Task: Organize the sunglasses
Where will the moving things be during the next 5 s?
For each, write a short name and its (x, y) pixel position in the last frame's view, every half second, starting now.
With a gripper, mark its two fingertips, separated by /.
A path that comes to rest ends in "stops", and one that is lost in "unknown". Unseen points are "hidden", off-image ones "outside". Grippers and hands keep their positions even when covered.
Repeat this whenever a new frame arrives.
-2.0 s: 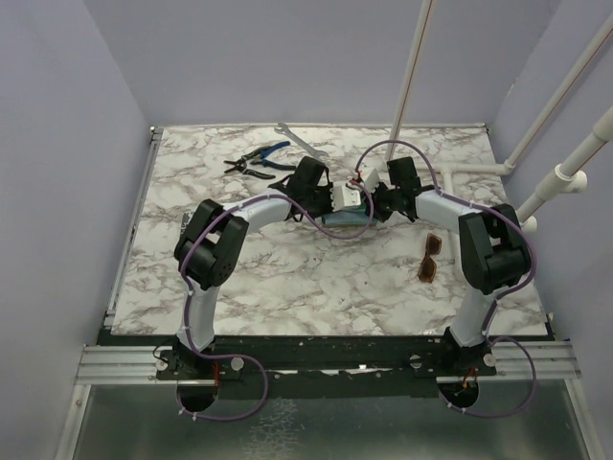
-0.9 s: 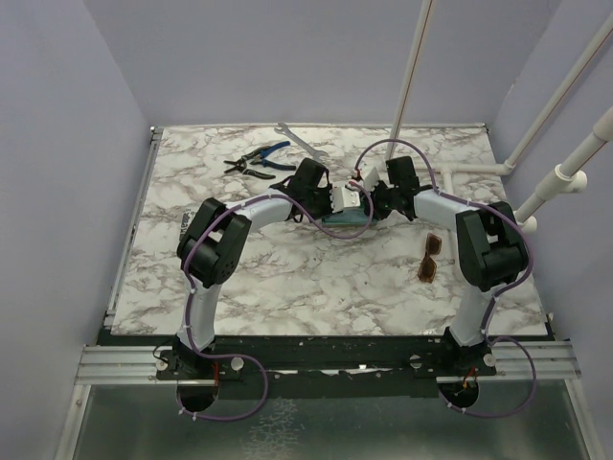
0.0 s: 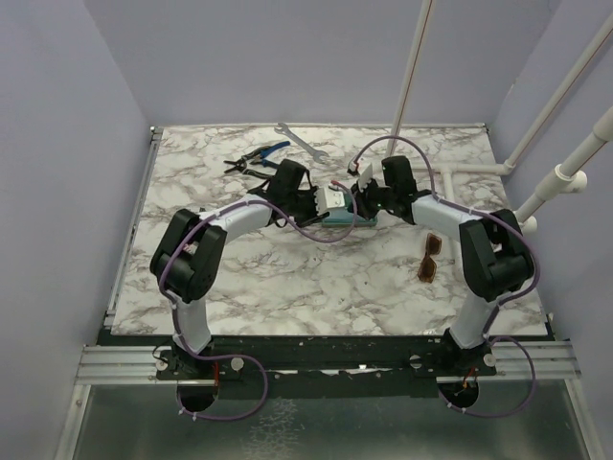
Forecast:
brown sunglasses: (430, 258) (430, 258) (430, 258) (430, 258) (430, 258) (426, 257) (410, 253) (394, 247) (382, 241) stops
robot's left gripper: (320, 213)/(321, 221) (302, 222)/(304, 229) (298, 214)/(308, 232) (279, 206)/(304, 221) (272, 215)/(297, 223) (271, 213)/(296, 221) (271, 211)/(296, 220) (270, 209)/(295, 219) (269, 209)/(294, 219) (268, 207)/(293, 218) (266, 215)/(294, 231)
robot's right gripper: (349, 209)/(349, 209) (345, 218)/(345, 218) (338, 202)/(349, 182) (387, 187)/(418, 187) (406, 240)/(438, 252) (415, 263)/(445, 277) (407, 261)/(419, 270) (375, 245)/(386, 258) (363, 230)/(381, 250) (366, 194)/(392, 193) (389, 234)/(392, 204)

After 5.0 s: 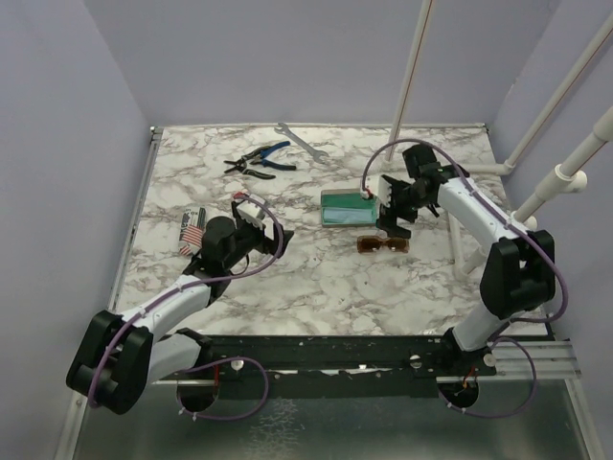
brown sunglasses: (383, 244) (383, 244) (383, 244) (383, 244) (378, 238) (361, 216) (352, 208) (350, 212) (349, 214) stops
robot's right gripper: (389, 235)/(392, 205) (393, 261)/(393, 231) (392, 250)/(392, 226) (396, 254)/(395, 234) (395, 252)/(394, 239) (371, 211)/(371, 198) (364, 216)/(362, 204) (361, 218)/(360, 206) (359, 219)/(357, 207) (362, 223)/(359, 205) (363, 225)/(359, 205)

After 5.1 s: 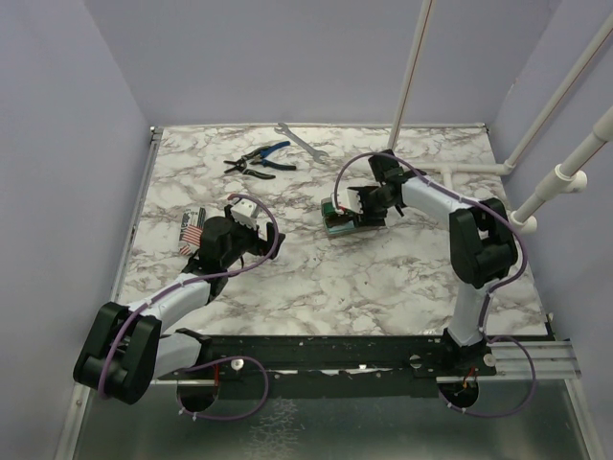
grey glasses case with green lining: (351, 214) (351, 217) (351, 217) (352, 218) (353, 221) (353, 225) stops
robot's left gripper: (257, 221)/(284, 234) (257, 221)/(284, 234) (258, 221)/(282, 235) (308, 239)/(314, 258) (344, 247)/(344, 253) (350, 241)/(350, 244) (348, 240)/(348, 242) (339, 234)/(339, 236) (323, 225)/(327, 240) (212, 211)/(244, 213) (178, 239)/(210, 230)
robot's right gripper: (364, 225)/(360, 205) (364, 231)/(360, 211) (360, 233)/(356, 212) (338, 172)/(343, 166) (342, 198)/(346, 197) (342, 209)/(346, 208) (349, 211)/(354, 211) (355, 220)/(364, 219) (358, 182)/(387, 180) (393, 190)/(421, 195) (408, 215)/(440, 215)

